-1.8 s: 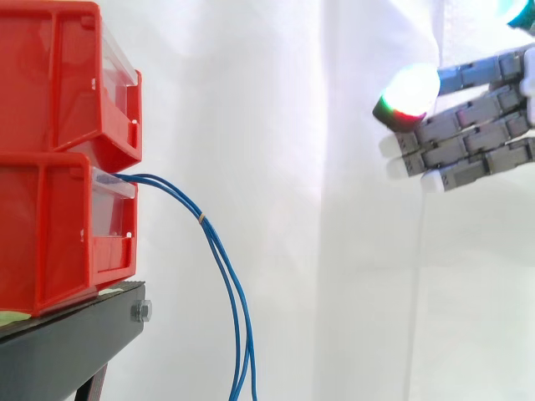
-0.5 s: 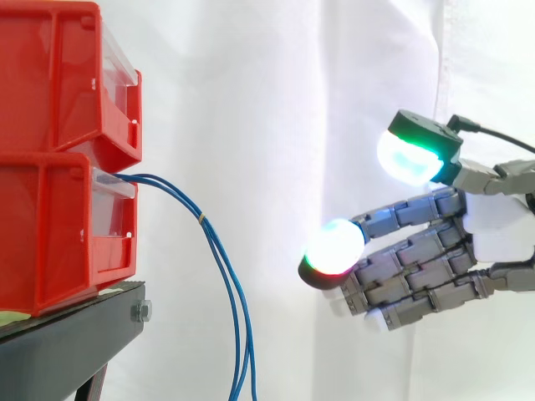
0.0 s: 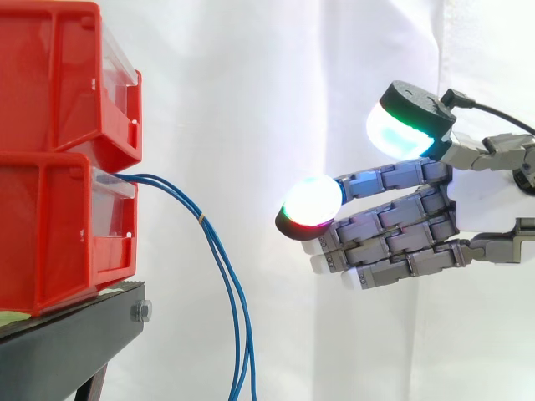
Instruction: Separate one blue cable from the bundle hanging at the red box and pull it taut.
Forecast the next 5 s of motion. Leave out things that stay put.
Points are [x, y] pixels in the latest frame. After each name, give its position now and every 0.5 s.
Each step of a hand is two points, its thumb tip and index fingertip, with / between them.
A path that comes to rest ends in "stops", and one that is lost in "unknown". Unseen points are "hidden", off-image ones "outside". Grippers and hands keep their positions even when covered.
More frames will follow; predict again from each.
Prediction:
blue cable: [222, 252] [222, 252] [222, 252] [222, 252] [222, 252] [222, 252] [222, 252] [229, 248] [264, 229] [294, 210] [300, 197]
blue cable: [216, 255] [216, 255] [216, 255] [216, 255] [216, 255] [216, 255] [216, 255] [222, 250] [253, 224] [278, 200] [280, 184]
blue cable: [221, 250] [221, 250] [221, 250] [221, 250] [221, 250] [221, 250] [221, 250] [227, 245] [256, 221] [281, 200] [287, 188]
five-fingered robot hand: [383, 131]/[303, 211] [376, 134]/[297, 215] [312, 221]/[235, 306] [290, 247]/[214, 332] [270, 265]/[196, 348] [262, 252]/[193, 326] [253, 239]/[191, 304] [249, 222]/[193, 279] [260, 185]/[212, 244] [268, 154]/[229, 212] [267, 145]/[236, 194]

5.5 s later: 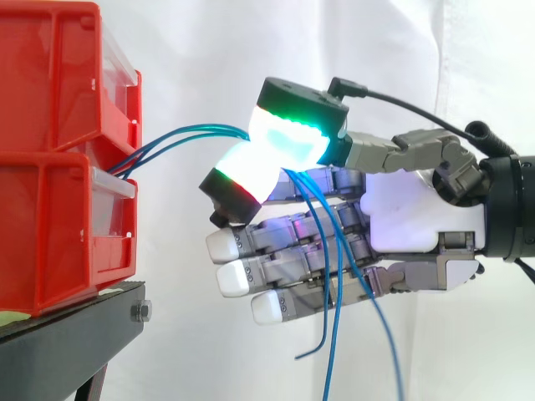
blue cable: [306, 184] [321, 192] [312, 190] [314, 190] [312, 188] [309, 184] [307, 181] [304, 183] [301, 187] stops
blue cable: [283, 169] [306, 182] [301, 181] [256, 225] [245, 234] [244, 234] stops
blue cable: [294, 175] [304, 180] [298, 180] [301, 181] [282, 190] [258, 200] [234, 211] [229, 214] stops
five-fingered robot hand: [266, 136]/[242, 175] [267, 132]/[242, 178] [259, 124]/[242, 180] [270, 131]/[246, 181] [270, 137]/[247, 182] [269, 143]/[245, 182] [267, 148]/[244, 183] [263, 146]/[244, 185] [259, 142]/[245, 189] [256, 138]/[245, 190] [259, 126]/[246, 192]

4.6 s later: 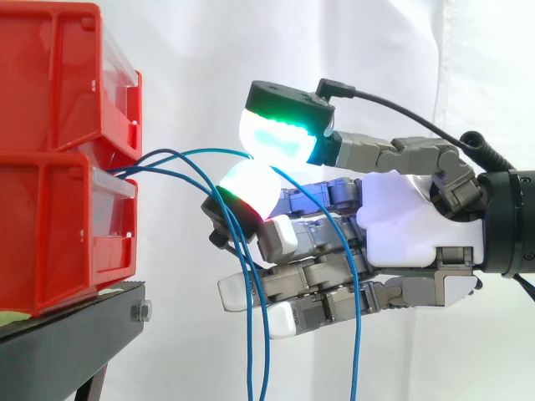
blue cable: [300, 188] [303, 190] [302, 190] [307, 192] [310, 193] [303, 194] [302, 197] [303, 200] [307, 203] [313, 200] [305, 227]
five-fingered robot hand: [256, 137]/[245, 190] [260, 123]/[246, 192] [257, 137]/[246, 193] [255, 142]/[246, 194] [254, 146]/[247, 196] [259, 135]/[248, 199] [258, 145]/[250, 202] [257, 151]/[251, 204] [258, 153]/[251, 206] [258, 153]/[252, 206] [268, 189]/[264, 244]

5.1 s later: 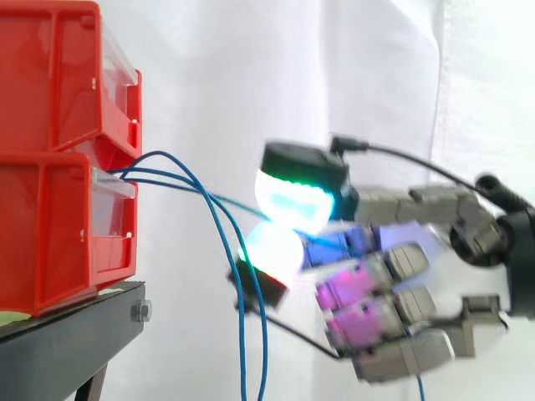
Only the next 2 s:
blue cable: [303, 234] [296, 241] stops
five-fingered robot hand: [271, 198]/[267, 254] [286, 217]/[279, 268] [287, 222]/[281, 273] stops

